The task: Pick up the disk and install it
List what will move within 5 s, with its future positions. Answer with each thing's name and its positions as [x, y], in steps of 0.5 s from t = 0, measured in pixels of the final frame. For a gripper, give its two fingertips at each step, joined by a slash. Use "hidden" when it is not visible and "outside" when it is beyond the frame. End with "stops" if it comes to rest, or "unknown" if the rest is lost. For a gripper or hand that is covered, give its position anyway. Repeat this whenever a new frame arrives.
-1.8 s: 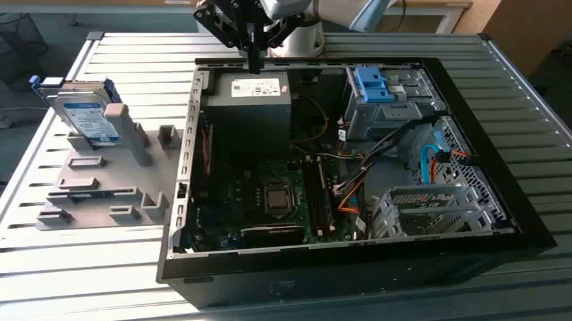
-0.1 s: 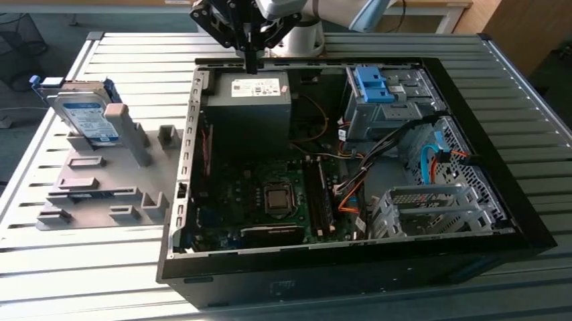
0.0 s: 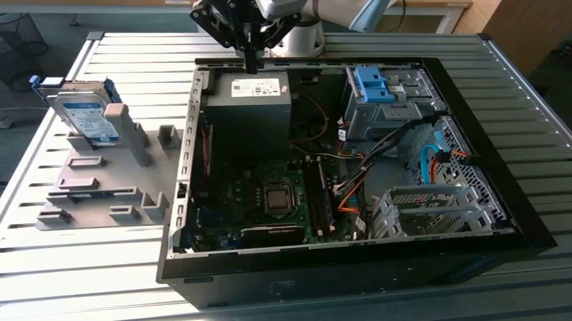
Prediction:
gripper: [256, 71]/[256, 71] [256, 71]/[255, 71] [255, 71]/[254, 71] [254, 71]/[254, 71] [253, 71]/[253, 71] [252, 71]/[251, 71] [250, 71]/[249, 71] [247, 71]/[247, 71] [246, 71]/[246, 71] [243, 71]/[243, 71] [239, 71]/[239, 71]

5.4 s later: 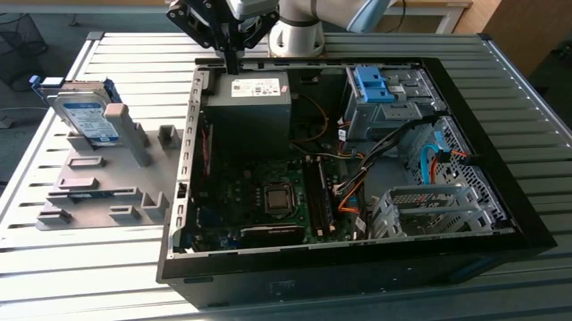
gripper: [238, 71]/[238, 71] [237, 72]/[236, 72] [237, 72]/[236, 72] [234, 72]/[234, 72] [230, 72]/[229, 72] [228, 72]/[227, 72] [226, 72]/[226, 72] [224, 72]/[224, 72] stops

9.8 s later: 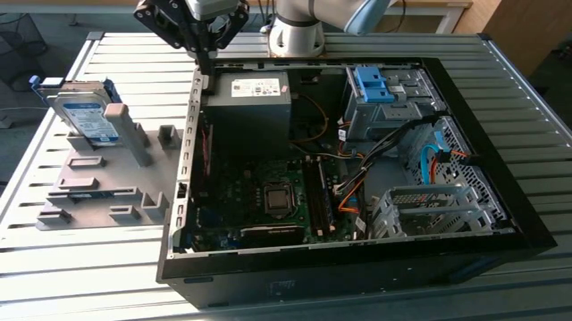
gripper: [213, 72]/[213, 72] [212, 72]/[212, 72] [211, 72]/[210, 72] [209, 72]/[209, 72] [206, 72]/[206, 72] [206, 72]/[205, 72] [204, 72]/[204, 72] stops

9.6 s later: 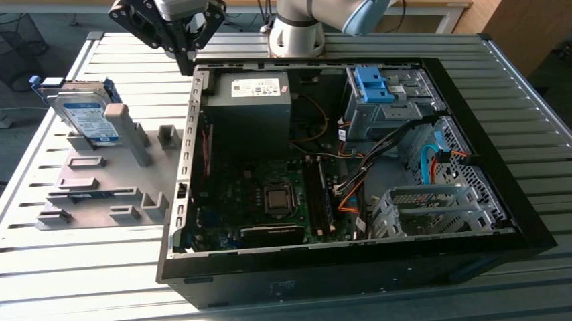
gripper: [194, 73]/[193, 73] [193, 73]/[193, 73] [192, 73]/[192, 73] [192, 73]/[191, 73] [191, 73]/[190, 73] [188, 73]/[188, 73] [181, 73]/[180, 73] [180, 73]/[180, 73] [179, 73]/[179, 73] [178, 73]/[178, 73] [175, 73]/[174, 73]

